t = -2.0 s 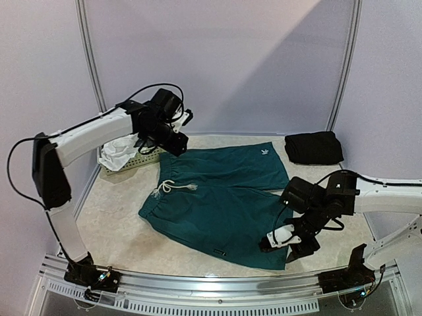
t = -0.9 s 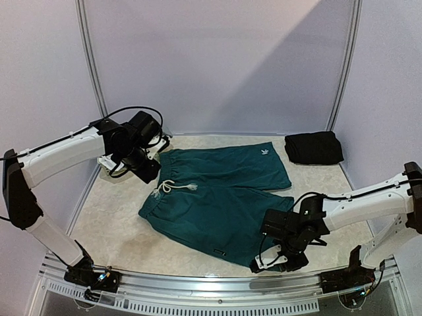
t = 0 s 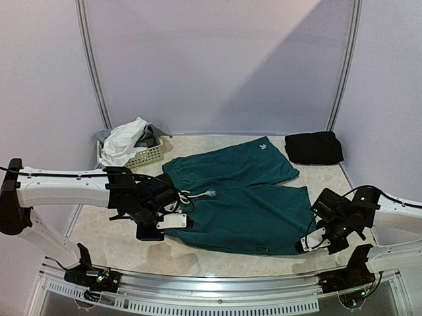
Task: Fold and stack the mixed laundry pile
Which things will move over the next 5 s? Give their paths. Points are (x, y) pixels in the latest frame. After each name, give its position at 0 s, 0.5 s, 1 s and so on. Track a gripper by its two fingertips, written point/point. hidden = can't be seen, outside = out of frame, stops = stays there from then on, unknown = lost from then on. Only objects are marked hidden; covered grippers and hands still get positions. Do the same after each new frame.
teal shorts: (241, 200) (241, 200) (241, 200) (243, 199) (245, 196) (241, 189) (230, 185) (227, 184) (225, 182) (221, 178) (216, 176)
robot's left gripper: (161, 226)/(161, 240) (172, 228)/(171, 241) (173, 233)/(173, 236) (169, 223)/(169, 224) (159, 218)/(159, 219) (154, 206)/(155, 207) (156, 199)/(156, 199) (157, 195)/(157, 195) (159, 187)/(159, 187) (153, 181)/(154, 181) (142, 174)/(152, 175)
robot's right gripper: (321, 244)/(321, 243) (322, 244)/(322, 243) (322, 243)/(322, 242) (327, 217)/(327, 216) (328, 168)/(328, 167) (301, 136)/(301, 135) (272, 127)/(272, 126) (263, 137)/(263, 137) (259, 136)/(259, 135) (255, 123)/(255, 120) (252, 133)/(257, 119)

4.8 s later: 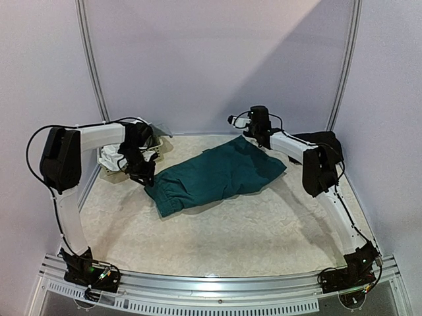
teal shorts: (216, 176) (216, 176) (216, 176) (216, 176) (220, 176) (228, 185) (234, 199) (232, 200) stops
robot's left gripper: (146, 185)/(153, 185) (148, 164)/(160, 166) (155, 200)/(169, 198) (154, 204)/(169, 196) (164, 207)/(170, 203) (167, 204)/(168, 203) (169, 226)/(172, 225) (147, 193)/(159, 189) (169, 188)/(176, 187) (171, 195)/(177, 195) (169, 187)/(177, 187)
robot's right gripper: (249, 126)/(252, 114) (265, 129)/(275, 113) (277, 162)/(289, 153) (276, 168)/(288, 165) (275, 169)/(276, 169) (288, 175)/(289, 176) (300, 190)/(302, 191) (305, 161)/(313, 160) (262, 152)/(267, 152) (246, 164)/(250, 167) (255, 152)/(261, 155)

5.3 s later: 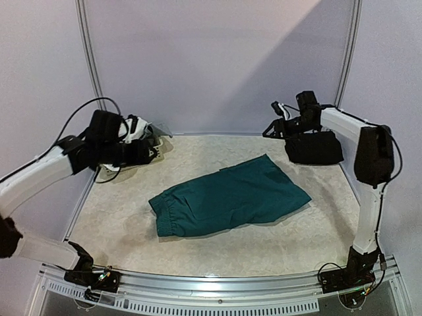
teal shorts: (230, 199) (230, 199) (230, 199) (231, 200) (231, 200) (233, 203) (235, 205) (237, 207) (220, 211) (216, 209) (214, 206)
robot's left gripper: (141, 157)/(157, 154) (121, 208)/(138, 198) (134, 228)/(149, 217) (145, 226)/(159, 215) (156, 219)/(167, 207) (162, 215)/(169, 205) (172, 213)/(175, 208) (169, 207)/(171, 205) (150, 198)/(153, 197) (154, 183)/(157, 182) (155, 178)/(158, 177)
robot's right gripper: (263, 136)/(270, 137) (209, 187)/(212, 179) (169, 205)/(173, 201) (174, 218)/(178, 218) (174, 218)/(178, 218) (176, 217)/(179, 217) (177, 216)/(180, 217) (198, 224)/(203, 220) (221, 211)/(226, 205) (220, 217)/(224, 211) (206, 216)/(207, 209)

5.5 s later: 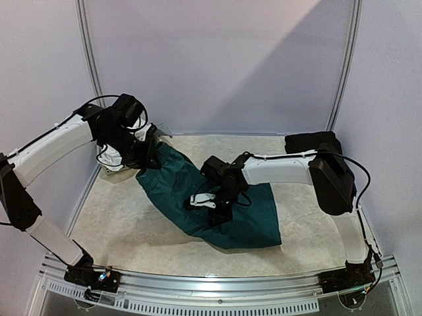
teal shorts: (212, 203) (218, 202) (228, 199) (237, 196) (252, 192) (264, 192) (254, 191) (234, 190) (216, 191) (199, 194) (190, 198)
robot's left gripper: (157, 168)/(161, 167) (179, 167)/(182, 166) (186, 162)/(189, 162) (200, 158)/(204, 157) (222, 150)/(225, 149) (249, 156)/(252, 155) (224, 148)/(227, 147) (171, 170)/(175, 169) (168, 160)/(171, 158) (143, 173)/(146, 172) (113, 183)/(126, 180)
robot's right gripper: (211, 226)/(211, 219) (209, 224)/(210, 216) (234, 224)/(233, 211) (270, 198)/(274, 188) (277, 207)/(284, 200) (284, 204)/(291, 199) (298, 179)/(306, 175) (280, 186)/(287, 182) (275, 186)/(282, 182) (260, 186)/(266, 180) (226, 186)/(231, 179)

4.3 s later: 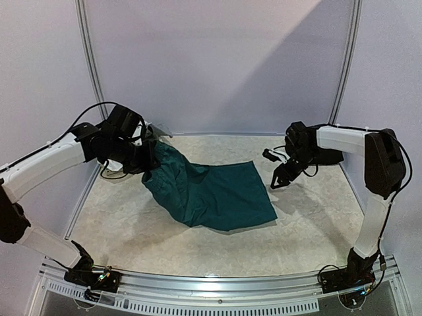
teal shorts: (209, 191) (191, 197) (188, 199) (197, 206) (225, 206) (243, 207) (248, 207) (249, 206) (255, 199) (261, 194) (260, 194)
robot's left gripper: (156, 165)/(159, 164) (122, 189)/(134, 187) (134, 185)/(147, 183) (173, 187)/(185, 186) (220, 181)/(231, 179) (252, 175)/(263, 176) (196, 164)/(215, 163) (179, 184)/(197, 179) (210, 161)/(224, 157) (210, 139)/(225, 145) (258, 200)/(264, 221)
robot's right gripper: (272, 188)/(278, 183) (235, 182)/(240, 174) (225, 198)/(230, 191) (239, 206)/(245, 200) (261, 217)/(267, 212) (290, 182)/(297, 175) (292, 187)/(300, 179) (291, 193)/(299, 186) (296, 196)/(303, 189) (308, 209)/(311, 196) (318, 228)/(313, 211)

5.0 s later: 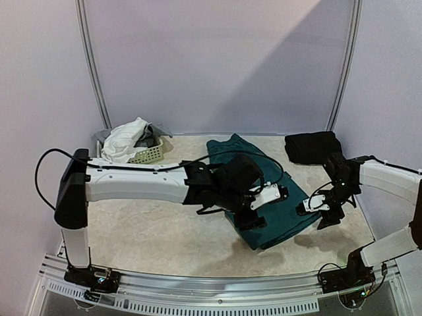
teal shorts: (260, 194) (260, 194) (258, 193) (258, 192) (257, 190) (254, 188) (249, 181) (245, 175) (246, 173) stops
robot's left gripper: (259, 204)/(265, 224) (264, 225)/(266, 245) (264, 241)/(262, 259) (267, 242)/(266, 254) (250, 244)/(250, 245) (234, 209)/(234, 209) (209, 174)/(209, 174) (208, 149)/(208, 149) (206, 145)/(213, 150) (208, 143)/(218, 154) (244, 178)/(247, 192)
robot's right gripper: (319, 228)/(313, 212) (320, 226)/(313, 211) (316, 213)/(316, 213) (316, 216)/(315, 215) (312, 225)/(312, 224) (306, 198)/(306, 197) (278, 166)/(278, 165) (264, 143)/(265, 142) (260, 145)/(266, 139) (274, 145)/(281, 138) (287, 162)/(294, 153)

